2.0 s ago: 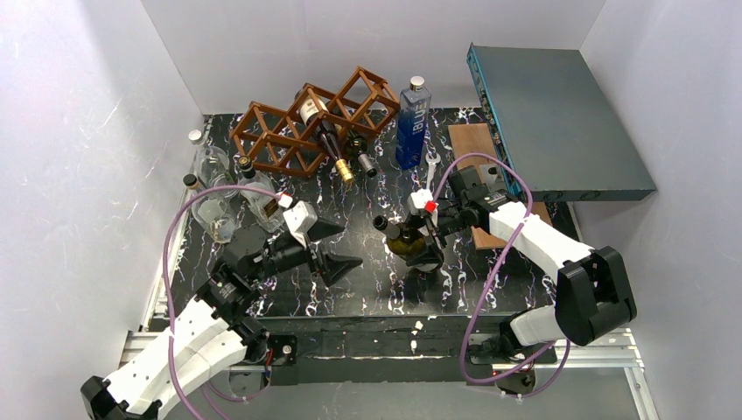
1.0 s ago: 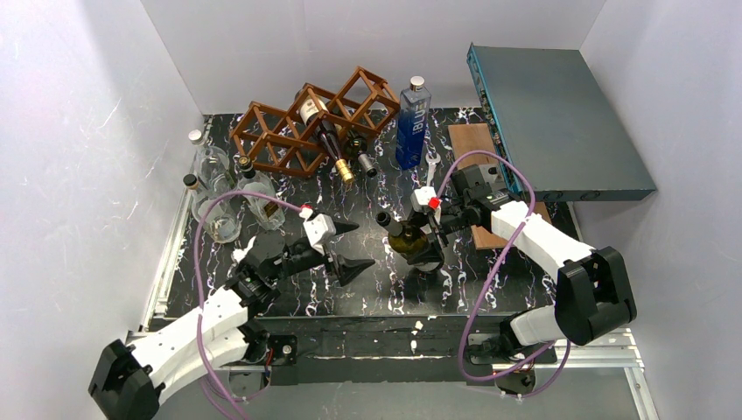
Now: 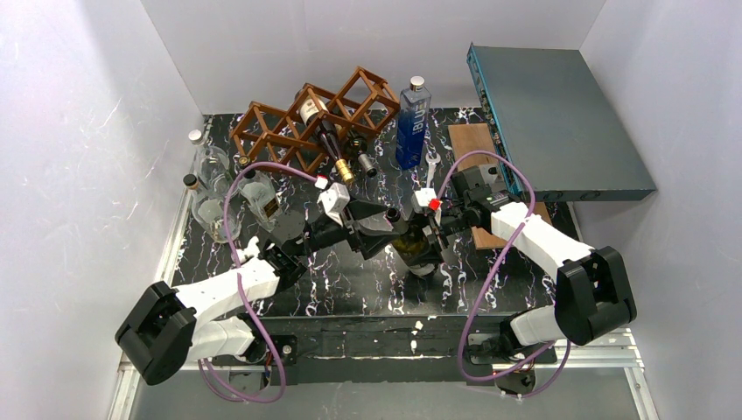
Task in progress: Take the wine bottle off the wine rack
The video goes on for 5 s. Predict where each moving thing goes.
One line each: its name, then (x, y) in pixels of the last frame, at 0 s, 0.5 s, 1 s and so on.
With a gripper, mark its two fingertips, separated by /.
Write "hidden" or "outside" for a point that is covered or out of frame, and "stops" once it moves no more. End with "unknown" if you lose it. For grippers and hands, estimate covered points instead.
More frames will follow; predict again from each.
green wine bottle: (414, 246) (414, 247) (401, 252) (369, 257) (329, 239) (291, 226) (276, 224) stops
robot's left gripper: (389, 208)/(399, 234) (401, 207)/(409, 229) (408, 217)/(410, 224) (385, 224)/(388, 231) (347, 211)/(352, 217) (289, 191)/(297, 194) (265, 189)/(274, 189) (253, 188)/(264, 188) (235, 194)/(273, 192) (230, 193)/(267, 188) (269, 182)/(298, 171)

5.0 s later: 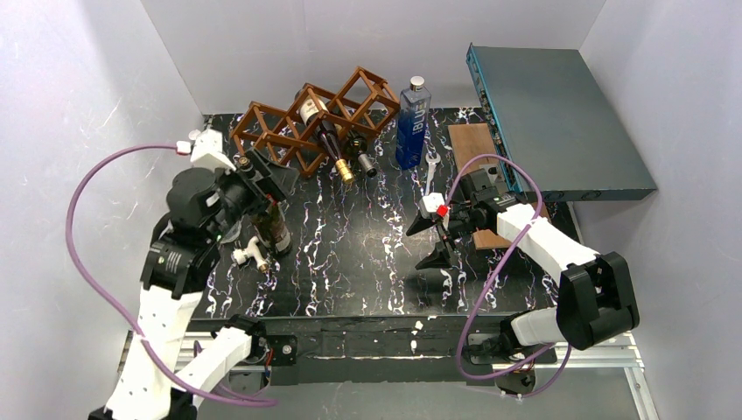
robot's left gripper: (268, 182)/(298, 171) (309, 168)/(345, 158) (325, 156)/(360, 151) (321, 156)/(354, 149) (319, 157)/(350, 148) (322, 155)/(353, 147) (322, 154)/(352, 146) (323, 156)/(352, 148) (326, 158)/(353, 151) stops

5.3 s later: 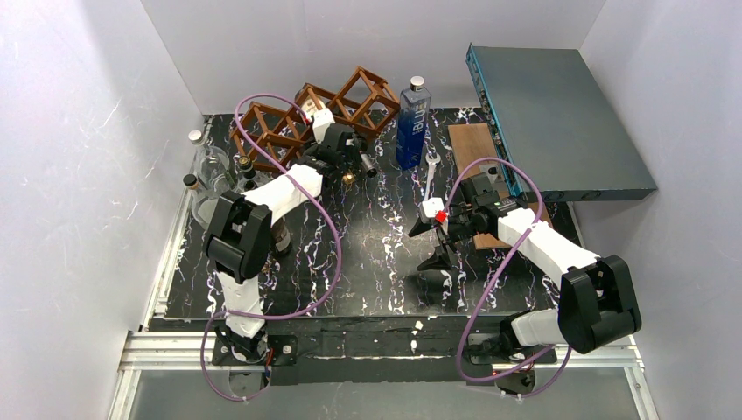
brown wine bottle with gold cap: (321, 130) (322, 130) (323, 131) (325, 134) (327, 138) (329, 142) (330, 147) (330, 153) (329, 159) (328, 165) (326, 169)
robot's left gripper: (331, 160)/(351, 154) (334, 160)/(350, 154) (334, 163)/(352, 156) (340, 164)/(347, 161) (339, 168)/(348, 164) (339, 175)/(348, 172) (339, 177)/(348, 175) (334, 184)/(344, 183) (331, 190)/(341, 189) (328, 197)/(338, 196) (325, 199)/(334, 199)

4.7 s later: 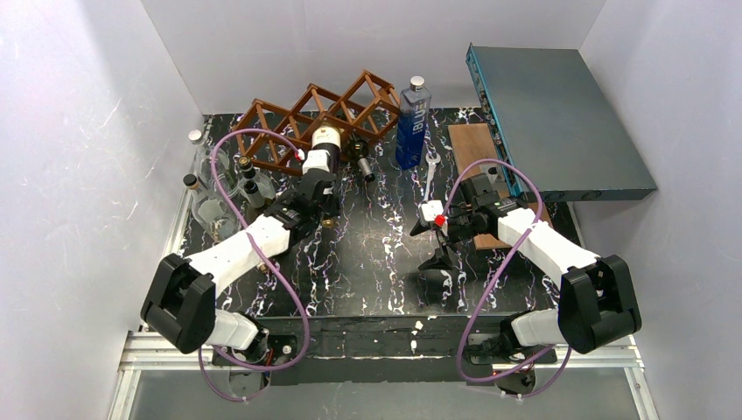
brown wine bottle with gold cap: (327, 167) (326, 170) (325, 174) (323, 177) (322, 179) (322, 181) (322, 182) (322, 184) (318, 201) (321, 215) (327, 227)
robot's left gripper: (325, 199)/(335, 199) (324, 201)/(334, 201) (322, 205)/(331, 205) (321, 210)/(330, 209) (320, 213)/(329, 213) (319, 217)/(329, 217) (320, 222)/(330, 222) (320, 221)/(330, 222) (315, 237)/(324, 236) (313, 259)/(323, 258) (322, 259)/(332, 256)

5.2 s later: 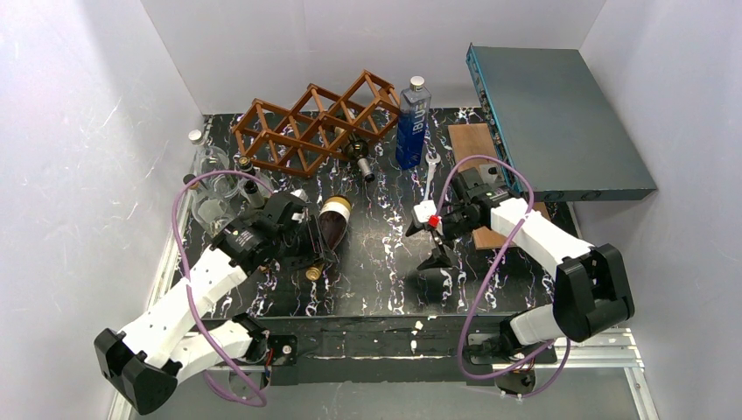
brown wine bottle with gold cap: (329, 232) (336, 232) (343, 233) (350, 233) (356, 233) (366, 234) (376, 234) (381, 230) stops
robot's left gripper: (324, 261)/(334, 258) (332, 264)/(342, 260) (342, 261)/(352, 257) (350, 260)/(359, 256) (355, 259)/(364, 254) (357, 254)/(375, 244) (357, 238)/(378, 230) (345, 200)/(364, 221) (350, 201)/(366, 236) (364, 201)/(376, 239) (373, 208)/(381, 232)
robot's right gripper: (417, 269)/(406, 237) (394, 257)/(379, 224) (369, 252)/(354, 218) (362, 259)/(348, 225) (359, 257)/(348, 228) (361, 254)/(351, 226) (365, 247)/(357, 220) (369, 247)/(361, 220) (373, 242)/(366, 215) stops

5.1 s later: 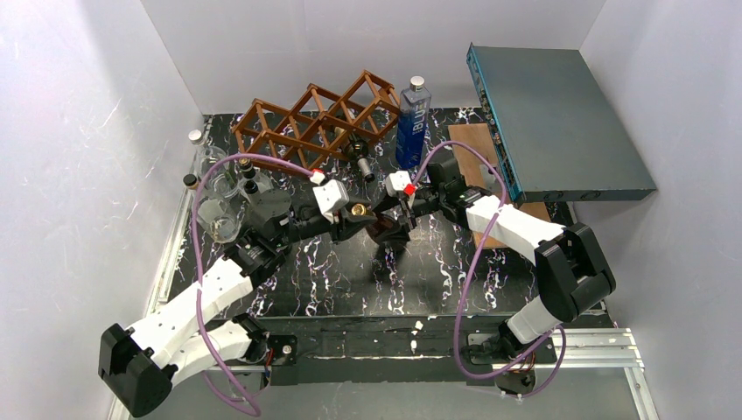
brown wine bottle with gold cap: (384, 226) (380, 228) (373, 230) (352, 225) (332, 210) (316, 198) (304, 187) stops
robot's left gripper: (375, 210)/(378, 217) (368, 203)/(372, 211) (359, 201)/(364, 208) (348, 181)/(355, 188) (321, 159)/(330, 162) (303, 144)/(311, 146) (288, 138)/(299, 140) (262, 116)/(302, 120) (255, 165)/(291, 173) (285, 229)/(312, 238) (293, 251)/(318, 255)
robot's right gripper: (374, 241)/(368, 215) (375, 245)/(368, 215) (387, 238)/(382, 209) (389, 243)/(382, 212) (391, 246)/(384, 215) (391, 247)/(384, 216) (391, 247)/(385, 217) (394, 248)/(387, 218) (403, 240)/(397, 209) (390, 216)/(395, 184) (363, 196)/(379, 169)

